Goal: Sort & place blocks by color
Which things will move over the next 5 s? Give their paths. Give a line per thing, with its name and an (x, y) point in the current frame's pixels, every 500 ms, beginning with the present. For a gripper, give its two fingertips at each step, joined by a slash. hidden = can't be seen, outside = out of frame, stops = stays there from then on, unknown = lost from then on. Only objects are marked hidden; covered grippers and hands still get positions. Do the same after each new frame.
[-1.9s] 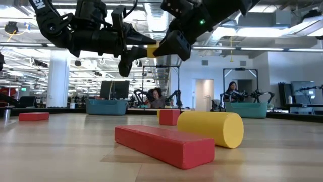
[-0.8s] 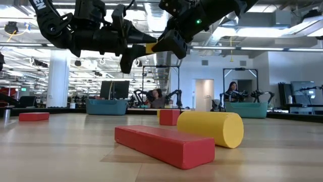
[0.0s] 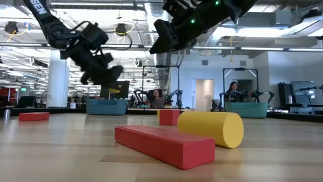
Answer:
small yellow block: (114, 88) (104, 95) (104, 100) (104, 102) hidden hidden hidden hidden hidden hidden hidden
long yellow block: (164, 114) (164, 114) (164, 114) (164, 114) (164, 114) (159, 107) (146, 90) (134, 73) (130, 68) (127, 64) (132, 70)
robot's left gripper: (114, 89)/(118, 89) (103, 94)/(108, 95) (104, 102)/(108, 102) (108, 97)/(116, 98) (119, 68)/(125, 68) (114, 75)/(119, 75) (118, 78)/(122, 76) (123, 74)/(117, 71) (125, 68)/(116, 64) (124, 64)/(119, 61) (128, 66)/(126, 66)
robot's right gripper: (150, 53)/(157, 53) (150, 60)/(157, 63) (156, 68)/(160, 69) (164, 77)/(170, 79) (164, 100)/(173, 101) (165, 114)/(174, 113) (166, 114)/(167, 113) (141, 72)/(142, 73) (137, 67)/(138, 68) (134, 66)/(136, 67) (139, 68)/(144, 69)

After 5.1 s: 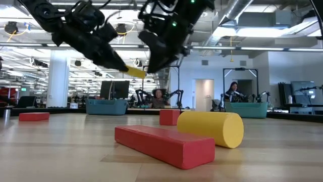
long yellow block: (133, 71) (112, 86) (105, 88) hidden hidden hidden hidden hidden hidden hidden hidden
yellow cylinder: (210, 129) (210, 129) (210, 129) (210, 129) (210, 129) (210, 129) (210, 129) (210, 129) (220, 128) (237, 128) (245, 124)
robot's left gripper: (128, 70)/(127, 70) (107, 84)/(109, 84) (103, 86)/(105, 86) (100, 88)/(103, 88) (120, 75)/(121, 74) (126, 64)/(128, 63) (141, 57)/(140, 54) (138, 27)/(136, 23) (125, 32)/(120, 27) (128, 42)/(121, 36) (137, 53)/(136, 52)
robot's right gripper: (147, 73)/(152, 73) (164, 88)/(171, 86) (163, 89)/(169, 87) (156, 86)/(163, 85) (154, 91)/(161, 91) (170, 92)/(176, 90) (170, 76)/(179, 79) (198, 49)/(207, 56) (188, 52)/(206, 66) (193, 121)/(216, 126) (221, 130)/(228, 127)

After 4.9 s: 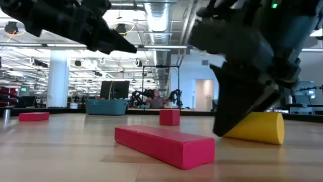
yellow cylinder: (252, 127) (202, 107) (161, 89) (152, 74) (144, 59) (144, 52) (143, 51) (141, 48) (137, 48) (136, 48) hidden
robot's left gripper: (136, 50)/(134, 48) (139, 56)/(142, 55) (128, 60)/(132, 62) (111, 43)/(116, 44) (119, 43)/(120, 42) (131, 41)/(133, 46) (136, 41)/(138, 47) (138, 41)/(141, 46) (139, 42)/(144, 48) (138, 45)/(142, 50) (114, 76)/(122, 77)
robot's right gripper: (221, 136)/(230, 133) (162, 105)/(168, 103) (141, 80)/(147, 80) (121, 74)/(127, 77) (133, 49)/(136, 55) (135, 36)/(136, 44) (136, 41)/(137, 49) (135, 37)/(136, 46) (130, 37)/(132, 46) (130, 36)/(132, 47) (143, 48)/(148, 58)

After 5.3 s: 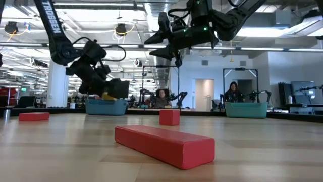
red cube: (170, 117) (170, 117) (170, 117) (170, 117) (170, 117) (159, 118) (168, 119) (173, 119) (179, 118) (160, 105) (141, 78)
robot's left gripper: (107, 97)/(118, 97) (115, 86)/(125, 86) (123, 47)/(129, 45) (126, 25)/(126, 20) (123, 37)/(121, 33) (119, 41)/(121, 42) (119, 40)/(121, 42) (119, 40)/(121, 42) (119, 40)/(121, 42) (114, 48)/(116, 50) (110, 48)/(99, 45)
robot's right gripper: (144, 42)/(149, 52) (150, 66)/(157, 74) (144, 67)/(149, 74) (141, 63)/(145, 71) (161, 98)/(166, 99) (162, 115)/(173, 116) (164, 107)/(174, 109) (164, 109)/(175, 110) (176, 122)/(185, 122) (165, 115)/(170, 115) (116, 44)/(117, 53)

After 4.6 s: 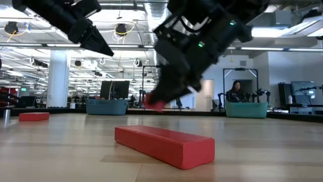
red cube: (155, 102) (138, 73) (121, 43) (116, 37) (113, 39) (85, 49) hidden hidden hidden hidden hidden
robot's left gripper: (111, 52)/(112, 54) (110, 39)/(95, 37) (123, 34)/(103, 38) (133, 38)/(115, 45) (130, 37)/(123, 41) (101, 50)/(99, 50) outside outside outside (26, 62)/(27, 56) (34, 88)/(47, 85)
robot's right gripper: (152, 106)/(157, 107) (118, 38)/(117, 48) (115, 28)/(114, 40) (115, 30)/(114, 43) (111, 32)/(113, 47) (115, 49)/(120, 64) (121, 63)/(126, 73) (121, 61)/(127, 71) (118, 56)/(123, 66) (119, 58)/(124, 67) (122, 63)/(127, 71)

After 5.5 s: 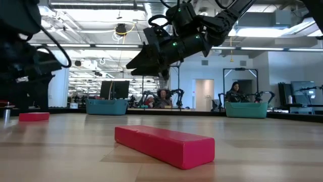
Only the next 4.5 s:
flat red block: (34, 117) (31, 116) (38, 113) (53, 85) hidden hidden hidden hidden hidden hidden
robot's left gripper: (28, 109)/(46, 107) (27, 118)/(41, 117) (36, 117)/(40, 117) (63, 87)/(64, 85) (24, 51)/(15, 44) outside outside outside outside outside
robot's right gripper: (126, 66)/(131, 73) (126, 66)/(131, 73) (126, 66)/(131, 73) (126, 66)/(132, 72) (125, 65)/(130, 71) (125, 65)/(130, 71) (126, 68)/(131, 73) (124, 66)/(129, 72) (118, 56)/(122, 65) (123, 59)/(125, 71)

